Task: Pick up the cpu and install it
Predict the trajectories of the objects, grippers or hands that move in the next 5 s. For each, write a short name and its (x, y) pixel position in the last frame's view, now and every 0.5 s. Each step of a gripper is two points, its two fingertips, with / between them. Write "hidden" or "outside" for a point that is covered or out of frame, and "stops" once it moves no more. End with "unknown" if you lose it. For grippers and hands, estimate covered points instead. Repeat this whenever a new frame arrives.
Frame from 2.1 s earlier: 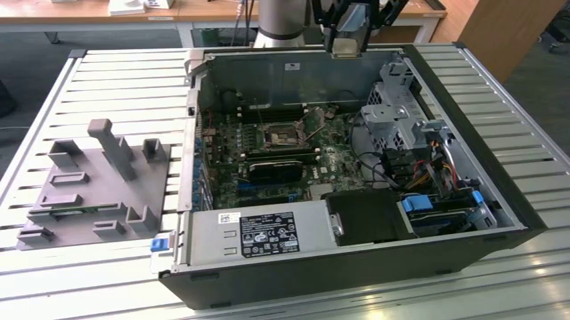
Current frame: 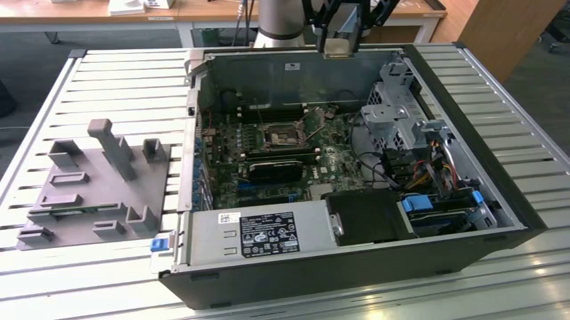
silver CPU chip: (337, 48) (336, 48) (336, 48) (335, 48) (333, 48) (330, 48) (328, 48) (325, 48) (322, 48) (318, 48) (315, 48)
gripper: (350, 60)/(321, 60) (348, 60)/(320, 60) (348, 60)/(320, 60) (348, 60)/(320, 60) (346, 60)/(318, 60) (343, 60)/(315, 60) (341, 60)/(313, 61) (340, 60)/(311, 61) (336, 61)/(307, 61) (331, 61)/(302, 61) (328, 61)/(299, 61)

